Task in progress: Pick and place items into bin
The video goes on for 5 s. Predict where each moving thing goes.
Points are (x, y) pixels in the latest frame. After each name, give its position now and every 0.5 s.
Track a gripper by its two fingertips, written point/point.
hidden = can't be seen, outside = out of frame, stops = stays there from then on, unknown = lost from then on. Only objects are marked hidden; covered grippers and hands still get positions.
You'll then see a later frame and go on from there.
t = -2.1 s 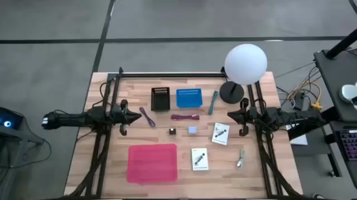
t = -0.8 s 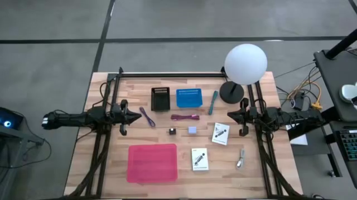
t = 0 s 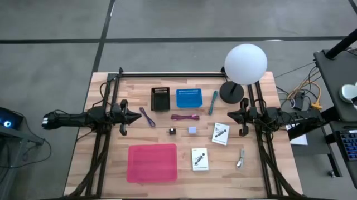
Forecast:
robot's left gripper: (143, 117)/(143, 117) (143, 117)/(143, 117) (143, 117)/(143, 117) (142, 114)/(142, 114) (133, 104)/(133, 104) (129, 97)/(128, 101) (131, 97)/(130, 101) (130, 96)/(129, 101) (130, 96)/(129, 101) (130, 96)/(129, 101) (129, 91)/(129, 95)
robot's right gripper: (226, 114)/(226, 114) (226, 114)/(226, 114) (226, 114)/(226, 114) (227, 114)/(227, 114) (236, 103)/(235, 103) (236, 104)/(234, 100) (226, 110)/(225, 106) (219, 120)/(219, 117) (219, 125)/(220, 124) (223, 129)/(225, 129) (228, 132)/(231, 132)

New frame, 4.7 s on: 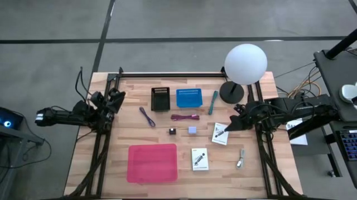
white coiled cable: (240, 159) (240, 159) (240, 159) (240, 159) (240, 159) (240, 159) (240, 159) (239, 159) (237, 159) hidden (207, 136)
robot's right gripper: (226, 131)/(228, 131) (227, 134)/(231, 135) (232, 148)/(237, 149) (238, 158)/(243, 157) (240, 160)/(245, 159) (240, 159)/(245, 158) (240, 159)/(244, 159) (241, 160)/(242, 159) (230, 161)/(230, 161) (212, 145)/(213, 145) (204, 132)/(204, 132)

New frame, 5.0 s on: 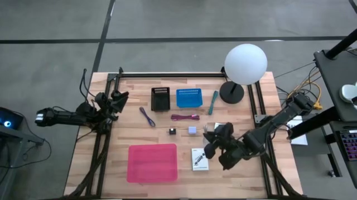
white coiled cable: (207, 136) (193, 127) (184, 120) (182, 119) (180, 117) (179, 116) stops
robot's left gripper: (133, 95)/(132, 98) (137, 103)/(135, 107) (144, 107)/(142, 111) (152, 106)/(151, 113) (167, 108)/(165, 117) (181, 108)/(180, 117) (182, 107)/(180, 116) (182, 108)/(181, 116) (181, 111)/(181, 113) (182, 111)/(181, 111) (182, 108)/(182, 109)
robot's right gripper: (204, 132)/(204, 132) (188, 126)/(189, 125) (180, 118)/(180, 117) (177, 114)/(178, 113) (177, 116)/(178, 115) (178, 116)/(178, 115) (178, 116)/(178, 115) (178, 116)/(178, 115) (178, 116)/(178, 115) (178, 117)/(179, 115) (183, 121)/(185, 117)

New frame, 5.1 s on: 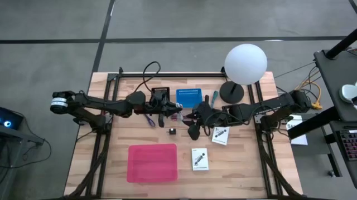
white coiled cable: (179, 113) (174, 107) (169, 101) (164, 97) (160, 98) (159, 97) (158, 96) (157, 103) (155, 119) (152, 133) (148, 142)
robot's left gripper: (182, 107)/(182, 107) (176, 99)/(176, 99) (170, 88)/(170, 88) (165, 87)/(165, 87) (160, 88)/(161, 88) (160, 88)/(160, 88) (162, 96)/(162, 97) (160, 107)/(160, 107) (159, 127)/(159, 127) (156, 140)/(156, 140) (152, 149)/(152, 149)
robot's right gripper: (184, 122)/(186, 117) (186, 122)/(189, 118) (190, 116)/(193, 112) (199, 107)/(200, 104) stops

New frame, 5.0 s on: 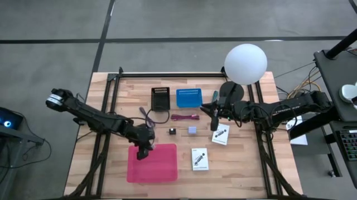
white coiled cable: (148, 142) (147, 144) (144, 148) (144, 152) stops
robot's left gripper: (152, 149)/(152, 149) (151, 150)/(151, 151) (148, 151)/(148, 152) (148, 154)/(148, 154) (149, 154)/(149, 154) (150, 153)/(150, 156) (152, 153)/(151, 159) (160, 155)/(157, 162) (157, 145)/(154, 151) (155, 133)/(152, 140) (154, 126)/(151, 132)

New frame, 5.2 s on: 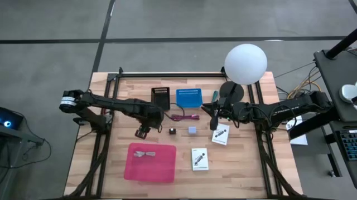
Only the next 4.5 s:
robot's left gripper: (153, 123)/(150, 128) (150, 119)/(147, 124) (151, 115)/(148, 120) (150, 117)/(146, 121) (150, 117)/(146, 122) (150, 117)/(146, 122) (149, 119)/(147, 121) (148, 120)/(148, 120) (149, 119)/(149, 120) (155, 119)/(155, 119)
robot's right gripper: (201, 106)/(202, 105) (202, 103)/(203, 102) (203, 101)/(205, 99) stops

